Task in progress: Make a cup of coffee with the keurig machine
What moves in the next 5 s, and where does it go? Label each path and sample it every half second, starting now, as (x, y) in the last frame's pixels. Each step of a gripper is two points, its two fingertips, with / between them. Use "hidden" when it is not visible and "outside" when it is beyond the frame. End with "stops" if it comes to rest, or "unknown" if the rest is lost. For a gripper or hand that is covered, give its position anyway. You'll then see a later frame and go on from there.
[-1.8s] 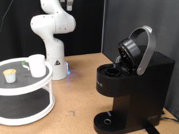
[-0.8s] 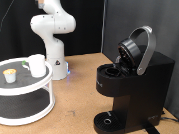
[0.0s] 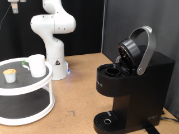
white coffee pod with orange top: (10, 76) (10, 76) (10, 76) (10, 76) (10, 76) (10, 76) (10, 76) (10, 76) (8, 70) (7, 62) (19, 56)
robot gripper: (16, 13)/(16, 10) (16, 21)/(17, 17) (14, 44)/(15, 39) (14, 46)/(15, 40) (11, 61)/(13, 55) (10, 73)/(11, 66) (9, 75)/(11, 68) (9, 76)/(10, 71) (7, 70)/(9, 65) (5, 62)/(7, 57) (16, 55)/(19, 51)

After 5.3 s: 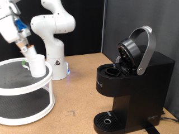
white coffee pod with orange top: (29, 52) (41, 50) (56, 45) (76, 45) (98, 43) (105, 45) (107, 54) (111, 58) (111, 65) (111, 67) (111, 69)
robot gripper: (25, 51)/(28, 47) (37, 49)/(39, 44) (53, 45)/(53, 40) (74, 45)/(72, 41) (98, 43)/(93, 39) (106, 45)/(100, 41) (108, 54)/(102, 51) (113, 58)/(107, 54) (113, 65)/(107, 60) (113, 69)/(106, 63) (118, 71)/(108, 64)

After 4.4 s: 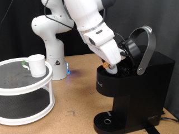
white coffee pod with orange top: (110, 67) (111, 69) (112, 71) stops
robot gripper: (112, 68)/(106, 63) (117, 70)/(108, 64) (122, 72)/(109, 64) (121, 67)/(109, 60) (118, 58)/(106, 51) (114, 46)/(102, 41) (118, 36)/(105, 32) (136, 22)/(121, 20) (146, 16)/(130, 14) (156, 11)/(139, 10) (165, 17)/(148, 15)

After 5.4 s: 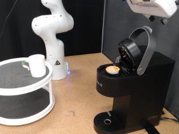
black Keurig lid with silver handle: (137, 51) (137, 51) (136, 51) (135, 51) (131, 51) (128, 52) (126, 54) (125, 55) (124, 56) (123, 58) (122, 59)
robot gripper: (166, 23)/(153, 21) (161, 28)/(156, 27) (157, 31)/(155, 30) (152, 30)/(149, 29) (143, 30)/(140, 29) (136, 31)/(133, 30) (130, 32)/(128, 31) (126, 33)/(123, 33) (122, 38)/(120, 37) (119, 42)/(116, 41) (115, 44)/(112, 43)

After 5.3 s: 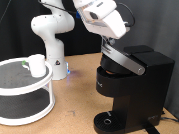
black Keurig lid with silver handle: (122, 60) (122, 60) (121, 63) (121, 65) stops
robot gripper: (113, 44)/(110, 43) (107, 45)/(105, 44) (103, 52)/(101, 51) (99, 62)/(96, 60) (97, 68)/(95, 67) (97, 70)/(95, 68) (97, 66)/(96, 64) (99, 59)/(97, 57) (98, 50)/(97, 49) (90, 50)/(90, 48) (78, 47)/(80, 45)

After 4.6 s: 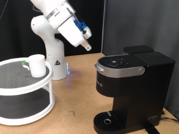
robot gripper: (89, 50)/(90, 48) (75, 46)/(77, 44) (63, 43)/(66, 40) (59, 41)/(60, 38) (47, 36)/(49, 34) (36, 33)/(38, 31) (26, 35)/(28, 32) (20, 40)/(23, 37) (19, 49)/(24, 44) (18, 55)/(25, 49) (19, 62)/(27, 54)

